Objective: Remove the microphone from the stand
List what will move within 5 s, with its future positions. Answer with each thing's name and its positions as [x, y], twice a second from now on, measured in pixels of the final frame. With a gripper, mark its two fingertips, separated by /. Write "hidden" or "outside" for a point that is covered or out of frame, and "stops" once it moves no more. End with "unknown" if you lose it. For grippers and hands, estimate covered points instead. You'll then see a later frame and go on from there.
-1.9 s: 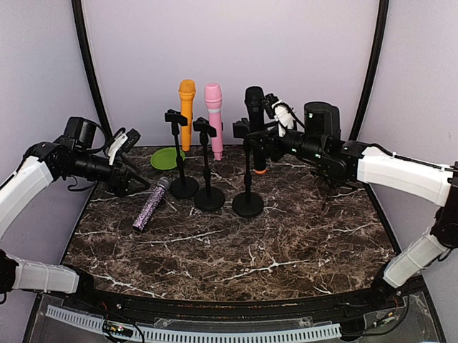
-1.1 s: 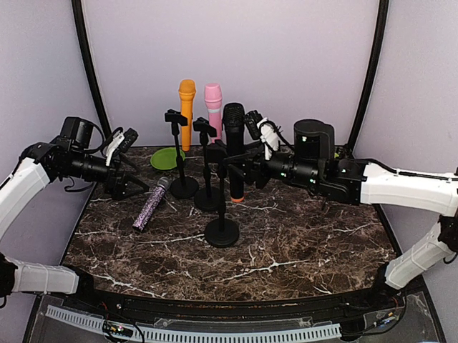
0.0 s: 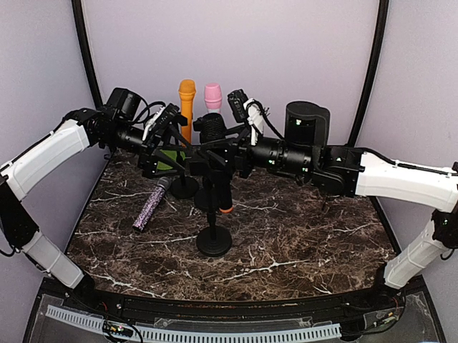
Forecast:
black microphone with orange end: [218, 162] [218, 163] [219, 162] [226, 136] [245, 126] [240, 126] [239, 127] [244, 124] [268, 104] [221, 136] [183, 158]
black stand with ring holder: [212, 209] [212, 209] [214, 209] [217, 210] [228, 216] [225, 216] [225, 216] [228, 209] [230, 183] stops
robot's left gripper: [191, 149]/[183, 171] [206, 155]/[192, 182] [203, 162]/[199, 170] [206, 159]/[201, 170] [202, 152]/[192, 182] [227, 153]/[213, 183] [221, 172]/[214, 186] [220, 170]/[216, 180] [220, 140]/[216, 172] [195, 133]/[191, 167] [190, 156]/[187, 178]
robot's right gripper: [202, 148]/[212, 139] [203, 148]/[211, 139] [203, 154]/[211, 145] [214, 111]/[223, 103] [233, 105]/[240, 99] [227, 106]/[233, 100] [226, 108]/[233, 101] [229, 97]/[236, 90] [262, 76]/[269, 70] [223, 107]/[230, 103] [167, 140]/[174, 134]

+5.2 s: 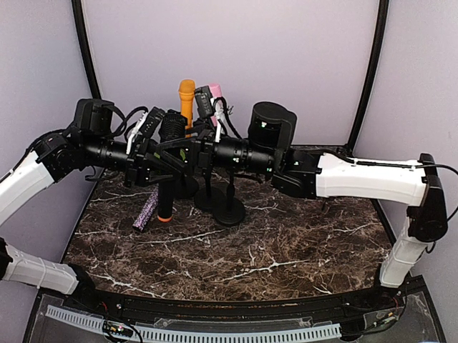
black microphone with orange end: [168, 165] [137, 171] [127, 192] [139, 202] stops
black stand with ring holder: [230, 183] [240, 178] [231, 183] [235, 180] [235, 180] [235, 180] [235, 180] [237, 183] [222, 210] [220, 214] [220, 214]
robot's left gripper: [179, 164]/[179, 172] [145, 167]/[149, 173] [130, 186]/[136, 190] [132, 192]/[144, 197] [133, 192]/[146, 196] [127, 172]/[140, 179] [125, 167]/[137, 173] [130, 165]/[140, 173] [138, 170]/[145, 181] stops
robot's right gripper: [158, 148]/[170, 137] [228, 105]/[247, 94] [241, 137]/[265, 122] [239, 145]/[262, 127] [245, 140]/[269, 119] [243, 150]/[259, 131] [246, 145]/[254, 137] [231, 131]/[239, 121] [217, 165]/[225, 154] [223, 171]/[244, 149] [255, 219]/[271, 201]

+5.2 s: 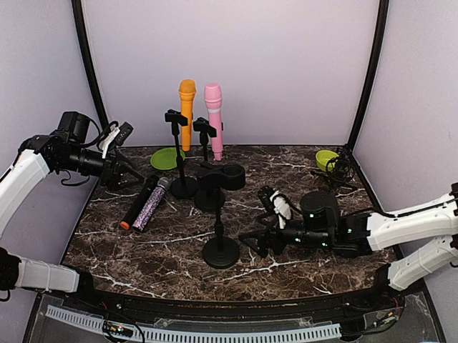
black stand with ring holder: [220, 214] [219, 214] [213, 212] [193, 185] [167, 165] [163, 170] [160, 166] [156, 154] [152, 143] [151, 140] [151, 144]
robot's left gripper: [136, 168]/[143, 180] [136, 169]/[143, 180] [135, 171]/[143, 182] [148, 193]/[150, 209] [159, 199]/[161, 213] [163, 203]/[163, 211] [163, 209]/[162, 213] [160, 200]/[156, 203] [161, 188]/[160, 191] [159, 180]/[159, 184] [159, 181]/[159, 185]
robot's right gripper: [239, 238]/[256, 220] [211, 239]/[221, 227] [209, 231]/[215, 226] [182, 204]/[189, 200] [155, 189]/[162, 185] [150, 191]/[156, 187] [150, 190]/[155, 187] [145, 178]/[146, 175] [145, 165]/[163, 156] [137, 167]/[156, 162] [139, 164]/[148, 161]

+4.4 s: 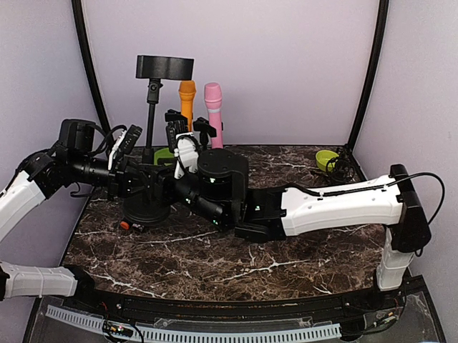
black stand with ring holder: [151, 139] [151, 143] [152, 157] [148, 162] [146, 162] [146, 163] [143, 161] [158, 169] [232, 177] [285, 167] [293, 169]
robot's left gripper: [159, 180]/[158, 184] [159, 181]/[159, 184] [160, 190]/[158, 194] [158, 181]/[155, 184] [157, 179]/[155, 183] [157, 183]/[155, 186] [155, 180]/[153, 185] [157, 176]/[150, 190] [156, 173]/[153, 196] [155, 173]/[154, 196] [154, 167]/[152, 192]
robot's right gripper: [138, 169]/[157, 163] [139, 163]/[148, 161] [139, 172]/[144, 168] [143, 172]/[152, 159] [133, 156]/[145, 146] [141, 165]/[155, 156] [137, 163]/[151, 154] [141, 159]/[146, 156] [244, 177]/[249, 175] [285, 160]/[291, 159] [291, 160]/[300, 159]

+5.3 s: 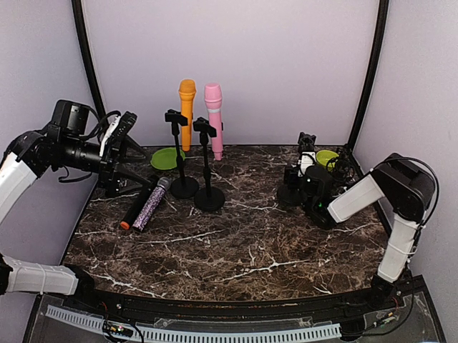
pink microphone: [215, 120] [215, 120] [215, 120] [215, 120] [215, 120] [215, 121] [216, 128] [206, 147] [197, 163] [196, 165] [217, 197]
black stand with clip holder: [208, 170] [208, 170] [208, 170] [208, 170] [208, 170] [208, 170] [208, 178] [198, 203] [189, 218] stops
robot's left gripper: [151, 158]/[149, 185] [148, 152]/[147, 178] [142, 151]/[148, 167] [137, 169]/[141, 187] [137, 172]/[140, 191] [137, 173]/[140, 190] [136, 171]/[141, 191] [139, 171]/[142, 192] [161, 171]/[155, 196] [177, 165]/[169, 188] [177, 172]/[174, 182]
robot's right gripper: [288, 162]/[310, 162] [282, 183]/[309, 182] [259, 170]/[290, 165] [218, 142]/[239, 129] [204, 136]/[220, 123] [208, 130]/[215, 125] [208, 140]/[217, 134] [198, 163]/[205, 155] [186, 185]/[198, 167] [184, 174]/[201, 149] [187, 171]/[198, 154]

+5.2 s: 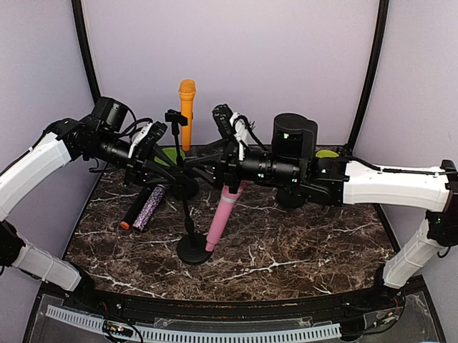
pink microphone: [225, 209] [266, 251] [283, 261] [290, 275] [290, 276] [280, 264] [256, 218] [214, 195] [196, 193] [190, 195] [185, 194]
robot's left gripper: [178, 171]/[174, 181] [176, 167]/[172, 184] [170, 157]/[167, 188] [162, 145]/[162, 176] [154, 145]/[155, 177] [134, 147]/[141, 173] [126, 162]/[136, 184] [123, 161]/[133, 184] [124, 164]/[134, 186] stops
robot's right gripper: [187, 166]/[195, 154] [213, 165]/[230, 153] [259, 224]/[289, 224] [283, 270]/[313, 275] [275, 272]/[302, 275] [274, 266]/[284, 267] [248, 224]/[257, 225] [208, 203]/[216, 202] [191, 203]/[198, 202] [185, 203]/[192, 201] [179, 201]/[187, 201]

